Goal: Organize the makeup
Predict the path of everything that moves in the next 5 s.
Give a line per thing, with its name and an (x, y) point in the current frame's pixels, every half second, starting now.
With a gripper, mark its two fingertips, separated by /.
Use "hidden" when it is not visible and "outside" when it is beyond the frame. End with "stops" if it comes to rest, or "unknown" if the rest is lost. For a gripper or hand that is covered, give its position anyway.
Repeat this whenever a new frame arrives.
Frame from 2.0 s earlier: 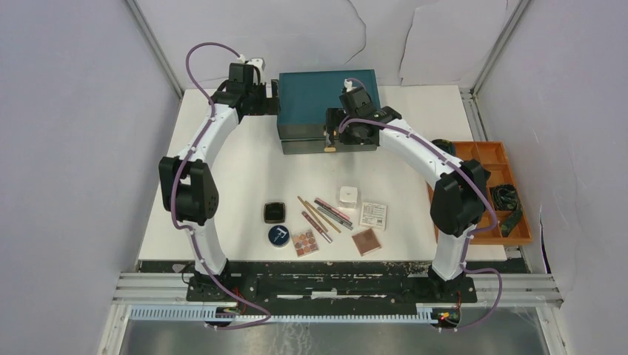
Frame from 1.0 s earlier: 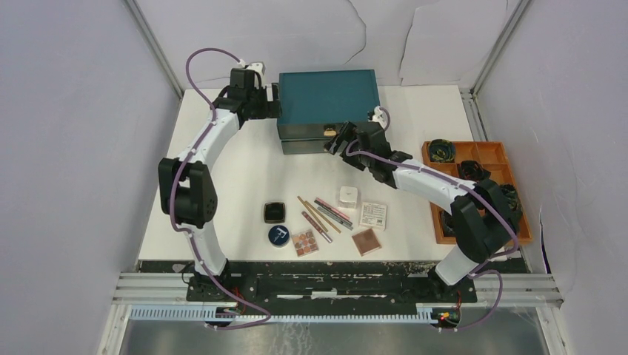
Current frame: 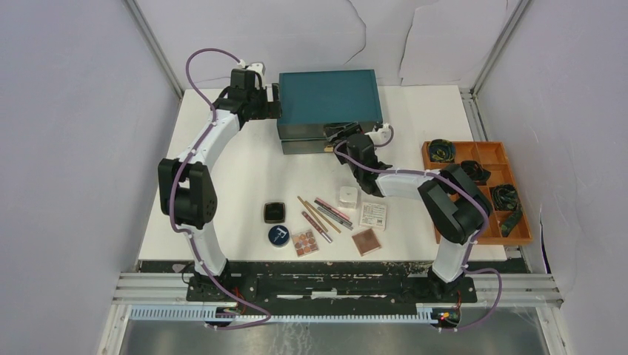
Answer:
clear drawer with gold handle: (329, 130) (329, 129) (328, 128) (328, 127) (327, 125) (330, 130) (341, 142) stops
robot's right gripper: (326, 129)/(333, 142) (326, 123)/(333, 134) (326, 121)/(332, 133) (328, 123)/(333, 135) (327, 122)/(330, 128) (332, 129)/(334, 135) (342, 148)/(345, 153) (346, 147)/(361, 162) (350, 146)/(373, 154) (374, 201)/(401, 199) (372, 213)/(401, 213)

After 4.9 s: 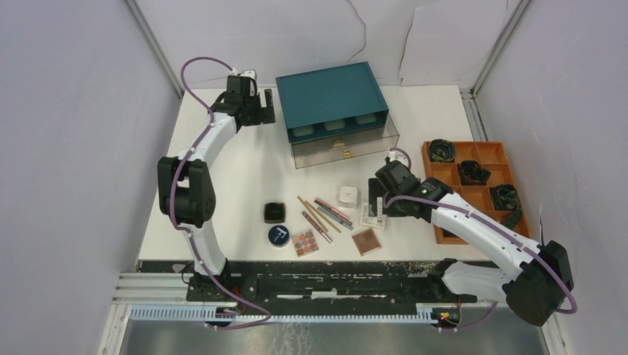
flat white labeled palette: (373, 215) (373, 215) (373, 215) hidden hidden hidden (356, 123) (349, 137) stops
robot's right gripper: (372, 211)/(401, 210) (364, 214)/(392, 217) (360, 216)/(387, 218) (362, 219)/(386, 222) (371, 207)/(394, 209) (348, 133)/(373, 133) (343, 124)/(365, 124) (340, 138)/(363, 139) (344, 120)/(372, 118) (353, 188)/(382, 186) (334, 196)/(360, 196)

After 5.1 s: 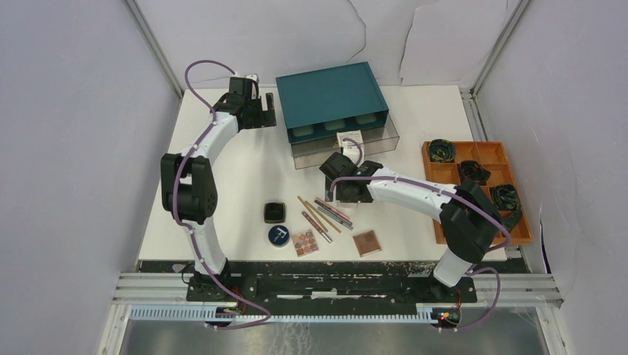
small white cube box: (348, 196) hidden hidden hidden hidden hidden hidden (384, 131) stops
robot's right gripper: (334, 196)/(359, 197) (340, 201)/(363, 200) (350, 204)/(366, 201) (358, 144)/(376, 142) (369, 131)/(385, 129) (376, 133)/(391, 131) (370, 133)/(396, 129) (372, 143)/(404, 137) (367, 234)/(394, 225) (354, 245)/(380, 237) (349, 245)/(375, 237)

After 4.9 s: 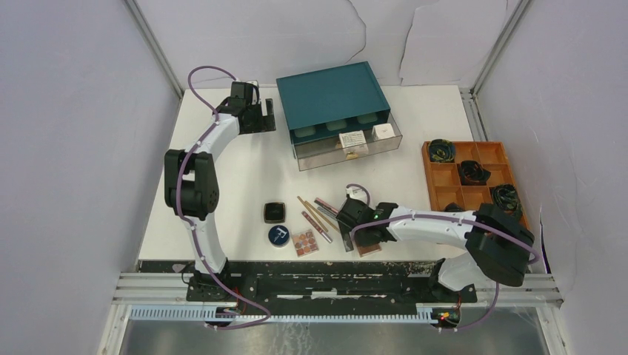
brown square blush compact: (367, 242) (364, 245) (361, 199) (350, 141) (361, 135) (357, 135) (356, 137) hidden (355, 138) stops
robot's right gripper: (351, 245)/(377, 237) (352, 242)/(371, 236) (350, 182)/(371, 177) (333, 128)/(353, 123) (350, 135)/(370, 131) (345, 136)/(364, 132) (344, 132)/(370, 128) (321, 147)/(349, 136) (304, 222)/(328, 205) (294, 246)/(317, 230) (290, 251)/(315, 238)

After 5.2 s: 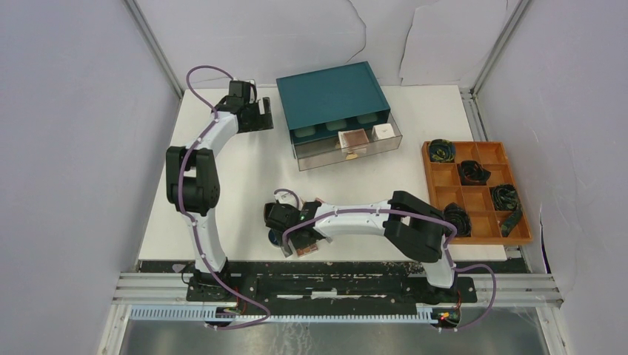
multi-pan eyeshadow palette: (305, 242) (305, 237) (314, 196) (328, 131) (342, 131) (357, 132) stops
robot's left gripper: (247, 130)/(271, 127) (247, 132)/(271, 129) (246, 130)/(270, 127) (245, 128)/(269, 125) (245, 128)/(269, 125) (245, 128)/(269, 124) (238, 128)/(262, 124) (219, 128)/(243, 121) (212, 123)/(237, 114) (216, 128)/(240, 118) (217, 129)/(241, 119)
robot's right gripper: (292, 249)/(316, 237) (296, 245)/(312, 237) (300, 190)/(319, 184) (322, 126)/(341, 123) (342, 134)/(360, 132) (344, 134)/(370, 129) (298, 149)/(325, 138) (270, 200)/(295, 188) (260, 219)/(285, 209) (263, 216)/(289, 210) (271, 216)/(284, 211)

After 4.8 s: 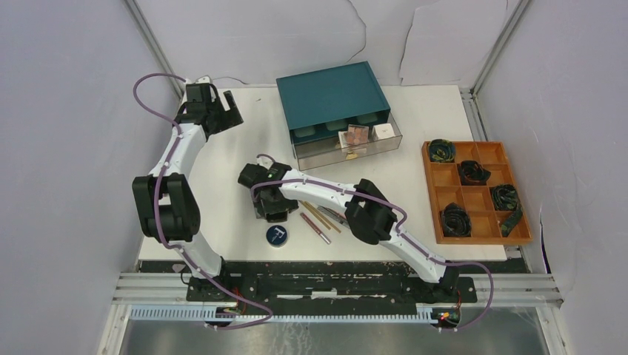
black square compact: (276, 212) (278, 210) hidden hidden (327, 146) stops
round navy powder jar: (277, 235) (277, 235) (277, 235) (277, 235) (277, 235) (277, 235) (277, 235) (277, 235) (277, 235) (278, 229) (283, 195)
robot's right gripper: (267, 217)/(288, 211) (270, 214)/(287, 206) (272, 156)/(292, 147) (309, 134)/(329, 129) (315, 150)/(340, 142) (306, 138)/(332, 126) (282, 226)/(303, 205) (265, 242)/(285, 222) (268, 247)/(287, 227) (275, 241)/(287, 227) (277, 185)/(292, 174)

